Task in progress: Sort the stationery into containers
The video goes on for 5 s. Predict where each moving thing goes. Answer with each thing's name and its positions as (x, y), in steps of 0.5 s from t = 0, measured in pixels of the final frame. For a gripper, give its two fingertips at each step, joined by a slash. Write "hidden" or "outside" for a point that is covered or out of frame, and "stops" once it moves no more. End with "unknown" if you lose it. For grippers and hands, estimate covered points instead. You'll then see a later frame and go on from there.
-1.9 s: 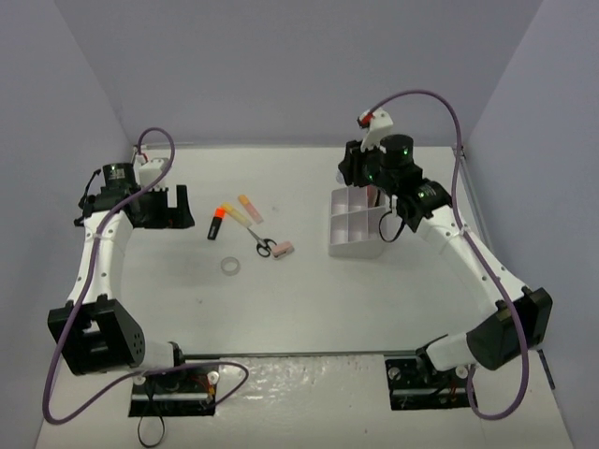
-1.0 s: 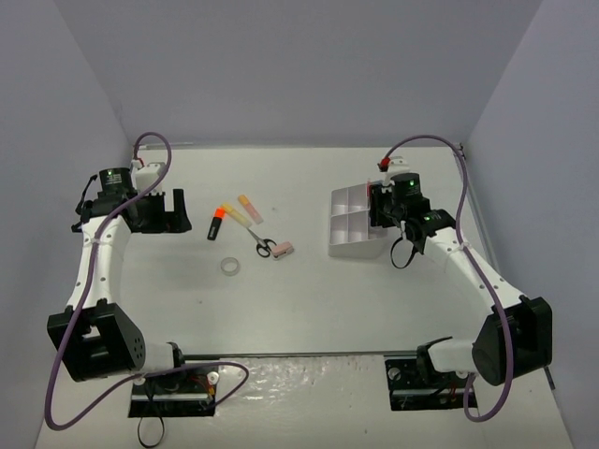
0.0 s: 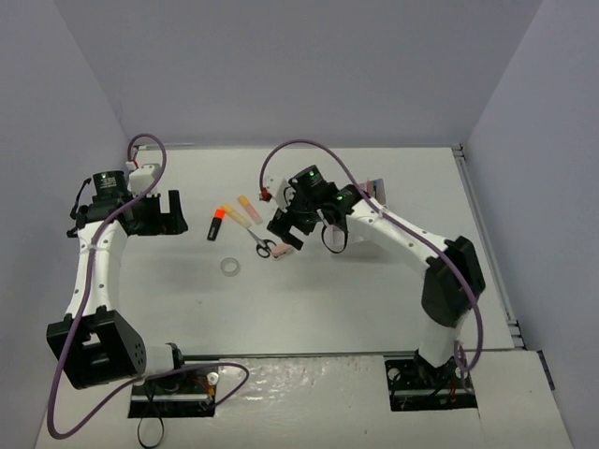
pink mini stapler: (282, 250) (282, 250) hidden (316, 205) (337, 190) (340, 204) stops
robot's left gripper: (156, 228)/(186, 227) (154, 228)/(184, 227) (154, 228)/(184, 227) (154, 228)/(184, 227) (154, 228)/(184, 227) (154, 228)/(184, 227) (153, 228)/(184, 227) (202, 236)/(218, 243) (218, 254)/(229, 260) (220, 262)/(226, 266) (227, 263)/(228, 263)
robot's right gripper: (285, 240)/(297, 212) (281, 264)/(285, 240) (280, 254)/(280, 249) (290, 221)/(293, 216) (331, 182)/(337, 181) (332, 196)/(337, 195) (327, 195)/(342, 194) (318, 187)/(334, 185) (312, 178)/(328, 175) (321, 179)/(337, 176) (318, 175)/(336, 171)

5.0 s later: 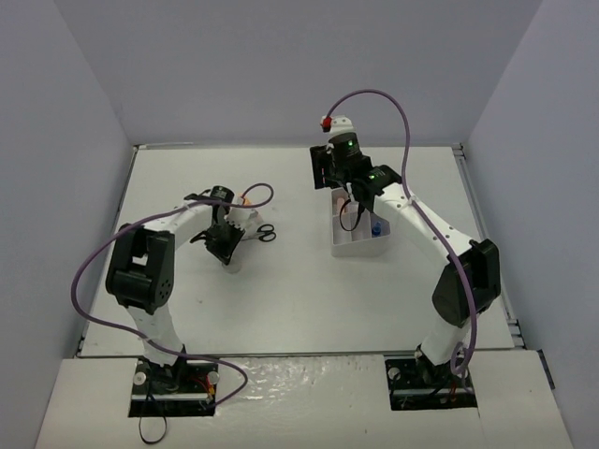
clear tape roll: (232, 265) (229, 198) (233, 203) (237, 205) (301, 201) (321, 210) (331, 222) (341, 233) stops
black highlighter with orange cap: hidden (215, 224) (215, 224) (215, 224) (215, 224) (215, 224) (215, 224) (215, 224) (215, 224) (215, 222) (217, 211)
robot's left gripper: (227, 262)/(228, 263) (224, 198)/(225, 198) (228, 203)/(229, 203) (229, 203)/(229, 203) (204, 199)/(233, 207) (199, 202)/(229, 209) (199, 203)/(229, 211) (191, 214)/(214, 217) (198, 226)/(221, 232) (212, 231)/(216, 232) (214, 212)/(218, 213)
robot's right gripper: (316, 175)/(335, 171) (254, 190)/(273, 184) (225, 200)/(236, 199) (229, 200)/(231, 200) (292, 198)/(296, 197) (339, 221)/(343, 221) (327, 229)/(345, 227) (314, 204)/(335, 201) (315, 206)/(336, 203) (316, 206)/(336, 202) (281, 194)/(301, 190)

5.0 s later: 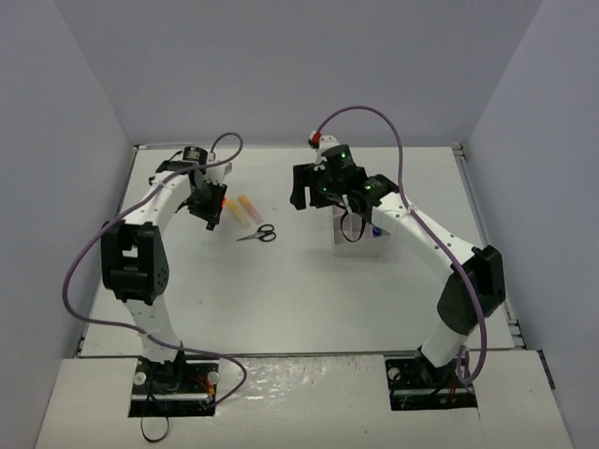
black highlighter with orange cap: (216, 213) (231, 181) (235, 183) (300, 178) (348, 182) (357, 196) (357, 204) stops
robot's left gripper: (213, 221)/(218, 222) (228, 189)/(232, 191) (232, 194)/(237, 196) (221, 193)/(248, 205) (213, 202)/(240, 213) (210, 202)/(238, 213) (203, 205)/(232, 213) (220, 210)/(238, 213) (224, 213)/(244, 216) (227, 208)/(246, 211) (233, 222)/(241, 223)
robot's right gripper: (290, 201)/(311, 197) (237, 172)/(254, 175) (231, 178)/(234, 179) (258, 187)/(261, 187) (356, 158)/(360, 158) (351, 181)/(357, 181) (341, 181)/(362, 179) (331, 169)/(354, 166) (337, 169)/(359, 166) (338, 171)/(360, 167) (342, 168)/(364, 165)

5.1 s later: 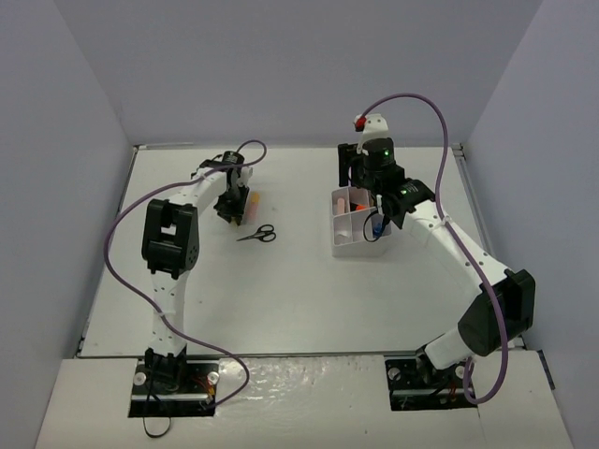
yellow highlighter: (234, 214) (231, 190) (235, 166) (250, 175) (254, 176) (350, 176) (354, 193) (353, 198) stops
pink highlighter with orange cap: (253, 208) (254, 208) (254, 208) (254, 208) (254, 208) (254, 208) (254, 208) (254, 208) (253, 208) (253, 206) (265, 186)
robot's left gripper: (234, 223)/(238, 224) (225, 214)/(229, 214) (242, 174)/(247, 176) (249, 184)/(253, 185) (241, 182)/(266, 192) (232, 193)/(259, 201) (224, 202)/(250, 212) (231, 207)/(255, 218) (241, 206)/(258, 215) (252, 216)/(255, 218) (263, 173)/(267, 174)
robot's right gripper: (342, 168)/(364, 165) (321, 163)/(344, 159) (247, 160)/(267, 161) (241, 161)/(248, 163) (250, 168)/(253, 168) (352, 156)/(356, 156) (352, 179)/(356, 178) (341, 181)/(363, 180) (346, 162)/(369, 162) (346, 159)/(369, 159) (281, 145)/(305, 147)

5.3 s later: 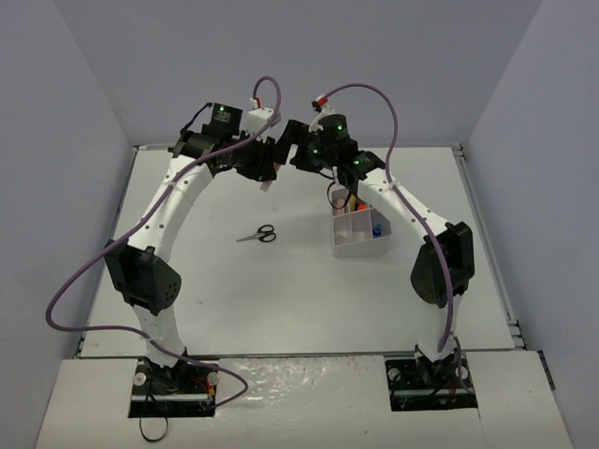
pink highlighter with orange cap: (272, 173) (271, 175) (279, 178) (348, 179) (353, 193) (357, 196) stops
robot's left gripper: (270, 174)/(274, 176) (270, 177)/(274, 179) (258, 173)/(283, 184) (243, 194)/(268, 210) (235, 212)/(255, 229) (248, 222)/(253, 229) (259, 228)/(264, 236) (272, 225)/(275, 231) (271, 230)/(272, 234) stops
robot's right gripper: (266, 155)/(286, 160) (264, 159)/(273, 163) (278, 166)/(281, 167) (346, 165)/(350, 165) (354, 180)/(359, 179) (344, 182)/(366, 181) (344, 166)/(367, 165) (346, 164)/(370, 163) stops

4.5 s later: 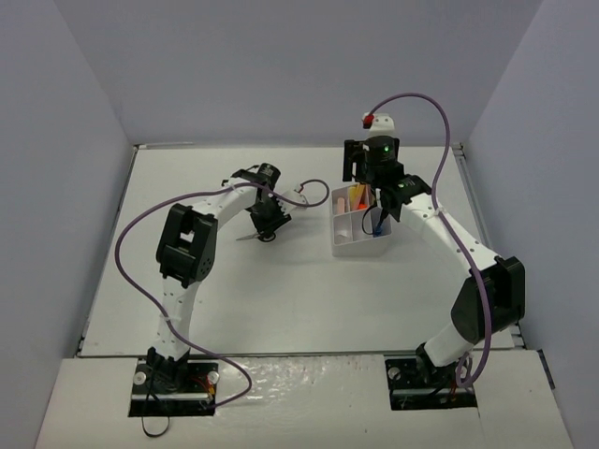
black-handled scissors: (259, 235) (261, 235) (269, 219) (269, 194) (268, 189) (268, 190) (267, 189) (265, 187) (267, 183) stops
robot's left gripper: (268, 232)/(270, 237) (270, 234)/(271, 236) (278, 217)/(280, 219) (278, 185)/(280, 187) (276, 181)/(278, 183) (275, 182)/(277, 184) (275, 182)/(277, 184) (272, 178)/(274, 179) (273, 174)/(275, 175) stops
robot's right gripper: (349, 166)/(373, 165) (350, 165)/(375, 164) (330, 172)/(352, 172) (295, 189)/(309, 188) (283, 179)/(292, 181) (284, 176)/(291, 178) (281, 177)/(286, 179) (281, 183)/(288, 183) (271, 184)/(278, 183) (270, 184)/(274, 183) (269, 182)/(270, 182)

